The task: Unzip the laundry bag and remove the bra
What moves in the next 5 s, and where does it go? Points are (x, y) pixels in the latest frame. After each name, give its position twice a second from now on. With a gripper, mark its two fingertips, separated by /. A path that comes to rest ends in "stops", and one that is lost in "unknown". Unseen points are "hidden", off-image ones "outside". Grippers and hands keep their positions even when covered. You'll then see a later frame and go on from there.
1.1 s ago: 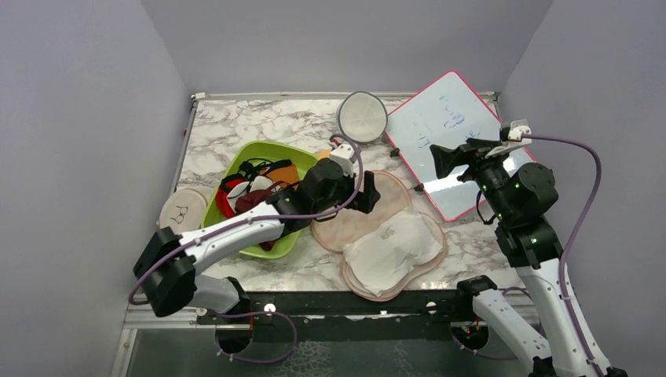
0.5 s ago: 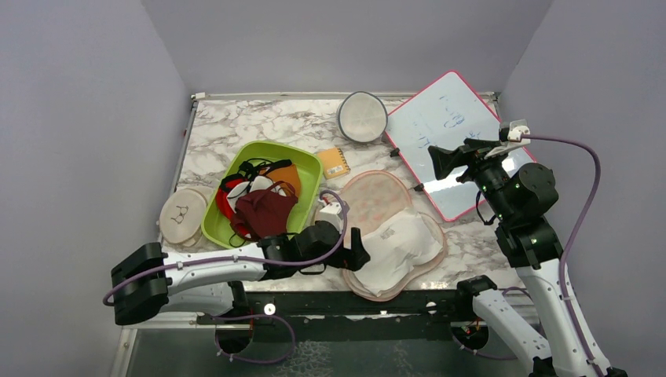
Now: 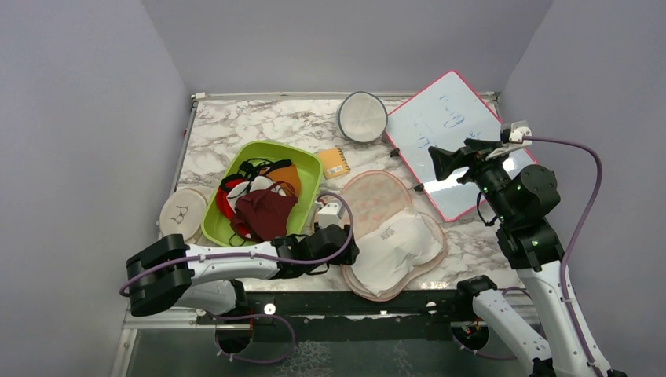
white bra: (392, 251) (392, 251) (394, 243) (359, 182) (323, 144) (299, 165) (293, 173) (285, 194) (278, 203) stops
robot's left gripper: (343, 248)/(358, 250) (347, 250)/(355, 251) (361, 235)/(363, 236) (352, 160)/(354, 160) (311, 111)/(312, 110) (278, 157)/(279, 155) (272, 182)/(273, 180) (260, 210)/(262, 208) (245, 218)/(247, 216) (221, 226)/(244, 205) (236, 207)/(261, 193)

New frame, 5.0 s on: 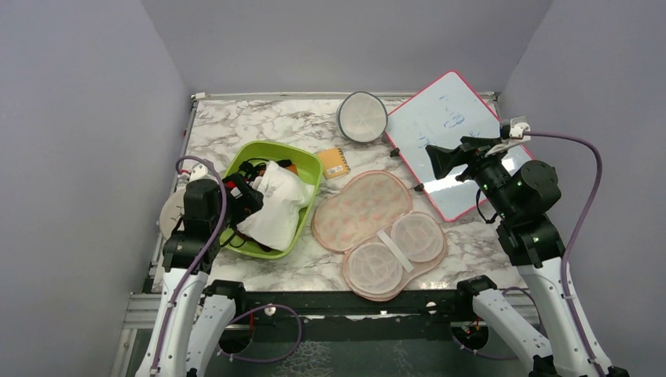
pink patterned mesh laundry bag: (379, 233) (379, 233) (379, 233) (379, 233) (378, 234) (376, 232) (378, 235) (386, 248) (389, 251) (385, 248) (382, 248)
robot's left gripper: (235, 208)/(261, 194) (278, 195)/(298, 197) (332, 177)/(343, 186) (354, 178)/(358, 184) (349, 184)/(353, 189) (347, 183)/(349, 185) (368, 200)/(370, 202) (403, 239)/(406, 239) (408, 263)/(410, 264) (397, 260)/(416, 270) (336, 192)/(362, 198)

